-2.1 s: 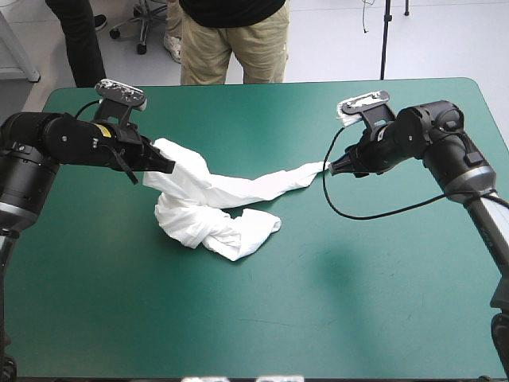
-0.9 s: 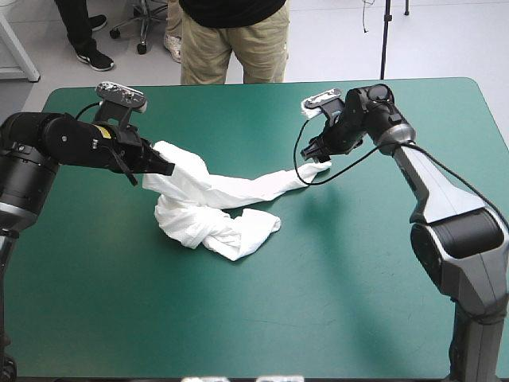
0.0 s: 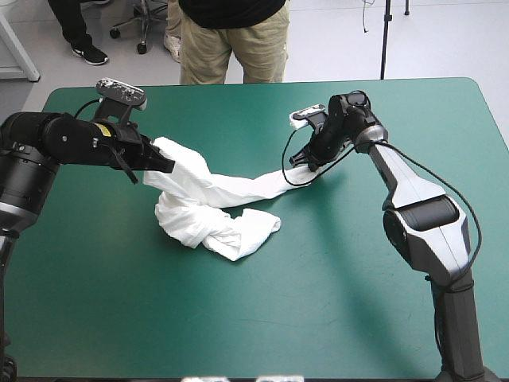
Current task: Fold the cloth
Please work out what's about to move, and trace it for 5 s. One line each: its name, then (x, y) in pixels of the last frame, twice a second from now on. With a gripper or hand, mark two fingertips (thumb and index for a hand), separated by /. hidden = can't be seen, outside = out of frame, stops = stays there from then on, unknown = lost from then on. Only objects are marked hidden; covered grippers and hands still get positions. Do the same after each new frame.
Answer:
white T-shirt: (219, 199) (222, 189) (201, 134) (226, 130) (247, 133) (251, 161) (254, 188) (257, 204) stops
left gripper: (158, 147)/(157, 151) (155, 140)/(154, 144) (116, 68)/(115, 73) outside outside outside (194, 75)/(192, 79) (204, 98)/(200, 106) (193, 81)/(184, 104) (168, 76)/(159, 103) (171, 163)/(164, 188)
right gripper: (309, 165)/(312, 169) (327, 138)/(329, 142) (354, 80)/(356, 84) outside outside outside (349, 91)/(351, 95) (348, 95)/(352, 104) (362, 58)/(369, 80) (380, 41)/(393, 67) (393, 82)/(404, 113)

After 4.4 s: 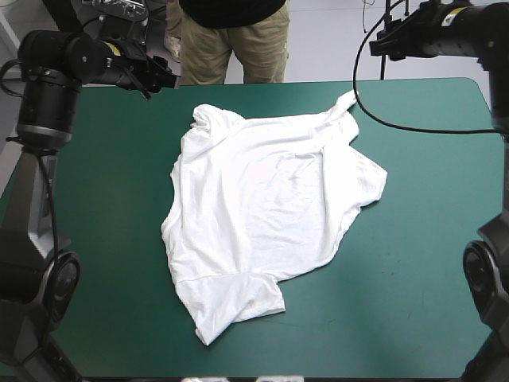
white T-shirt: (257, 204) (257, 204) (257, 204) (257, 204) (258, 204) (258, 204) (258, 204) (258, 201) (256, 168) (245, 184) (248, 221)
left gripper: (167, 62)/(158, 89) (170, 149)/(163, 174) (174, 236)/(168, 260) (185, 255)/(177, 275) (186, 259)/(184, 263) (185, 259)/(183, 263) (185, 259)/(183, 263) (184, 253)/(181, 257) (128, 125)/(125, 131) (75, 48)/(73, 54) (120, 87)/(118, 92)
right gripper: (378, 34)/(391, 60) (391, 75)/(403, 105) (404, 116)/(414, 151) (409, 123)/(419, 159) (411, 123)/(420, 158) (378, 133)/(385, 158) (369, 154)/(375, 173) (374, 177)/(376, 182) (417, 117)/(419, 122) (447, 98)/(449, 104) (415, 131)/(417, 137)

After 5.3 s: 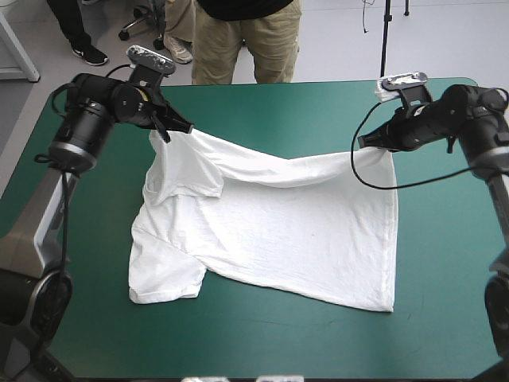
white T-shirt: (262, 219) (257, 216) (257, 216) (257, 216) (257, 216) (257, 216) (257, 216) (243, 214) (188, 212) (146, 211) (146, 211)
left gripper: (173, 127)/(171, 131) (181, 119)/(179, 123) (167, 110)/(164, 124) (152, 114)/(147, 137) (140, 180)/(135, 206) (154, 217)/(152, 241) (157, 234)/(157, 242) (121, 231)/(120, 235) (65, 193)/(65, 197) (27, 152)/(27, 162) (25, 122)/(26, 147)
right gripper: (386, 147)/(387, 151) (366, 132)/(368, 136) (376, 112)/(380, 126) (389, 91)/(394, 116) (410, 86)/(417, 118) (413, 122)/(421, 155) (410, 125)/(418, 158) (407, 122)/(414, 155) (404, 118)/(410, 151) (404, 117)/(411, 150) (408, 120)/(419, 153)

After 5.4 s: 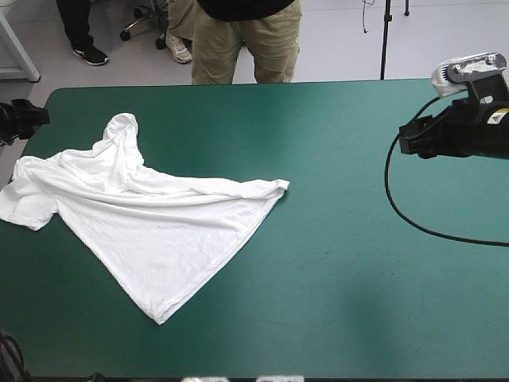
white T-shirt: (146, 211) (146, 211) (146, 211) (146, 211) (146, 210) (146, 209) (146, 209) (146, 209) (146, 209) (156, 200) (174, 181)
left gripper: (32, 103)/(33, 135) (89, 193)/(120, 206) (145, 275)/(166, 296) (148, 296)/(171, 308) (152, 301)/(169, 307) (159, 297)/(163, 300) (158, 297)/(162, 300) (158, 297)/(161, 300) (158, 297)/(161, 300) (146, 257)/(149, 261) (123, 181)/(126, 185)
right gripper: (410, 123)/(422, 157) (410, 123)/(422, 156) (407, 120)/(418, 153) (406, 119)/(418, 152) (405, 118)/(416, 150) (403, 116)/(414, 149) (338, 143)/(351, 167) (311, 162)/(321, 178) (288, 180)/(293, 188) (287, 164)/(290, 169) (307, 116)/(309, 121)
hand on the right: outside outside outside outside outside outside outside outside (179, 4)/(176, 20) (188, 11)/(187, 24) (204, 24)/(208, 33)

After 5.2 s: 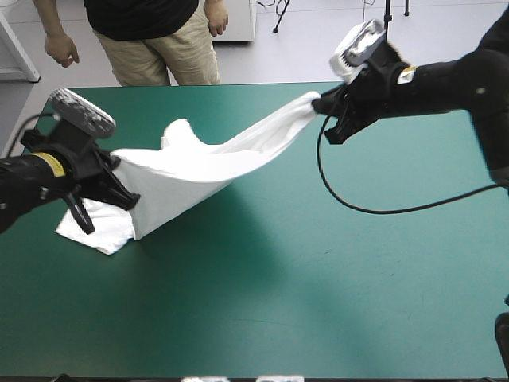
white T-shirt: (180, 175) (239, 125) (246, 135) (242, 126) (242, 74) (233, 61) (241, 106) (246, 134) (248, 165) (251, 196) (249, 197)
left gripper: (116, 158)/(119, 162) outside outside outside outside outside (163, 117)/(162, 121) (165, 182)/(162, 188) (163, 228)/(157, 241) (161, 273)/(153, 292) (162, 213)/(156, 239)
right gripper: (313, 102)/(315, 107) outside outside outside outside outside (342, 110)/(344, 115) (353, 172)/(357, 180) (367, 220)/(374, 236) (381, 266)/(392, 291) (380, 212)/(390, 239)
hand on the left: (78, 61)/(68, 65) outside outside outside (131, 30)/(123, 36) (129, 18)/(122, 23) (111, 26)/(104, 28) (86, 46)/(80, 50) outside outside outside
hand on the right: (209, 28)/(214, 35) outside outside outside outside outside (213, 17)/(218, 24) (198, 10)/(204, 16) outside outside outside

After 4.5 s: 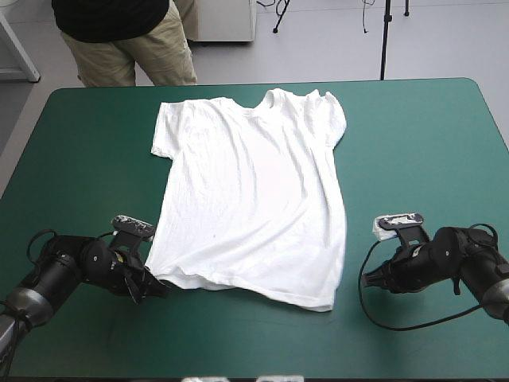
white T-shirt: (251, 196) (249, 197) (249, 197) (249, 197) (249, 197) (249, 197) (249, 197) (249, 197) (251, 187) (250, 158) (249, 126)
left gripper: (161, 274)/(153, 293) (162, 214)/(156, 239) (161, 155)/(158, 177) (174, 156)/(169, 176) (180, 163)/(175, 176) (175, 169)/(173, 174) (175, 169)/(173, 174) (176, 169)/(174, 173) (169, 144)/(168, 149) (135, 90)/(133, 95) (113, 43)/(112, 49)
right gripper: (381, 267)/(392, 291) (380, 212)/(390, 240) (374, 182)/(383, 211) (370, 180)/(378, 207) (365, 174)/(373, 201) (353, 157)/(360, 181) (329, 150)/(335, 168) (324, 159)/(326, 168) (336, 134)/(337, 138) (370, 92)/(372, 98) (392, 52)/(394, 58)

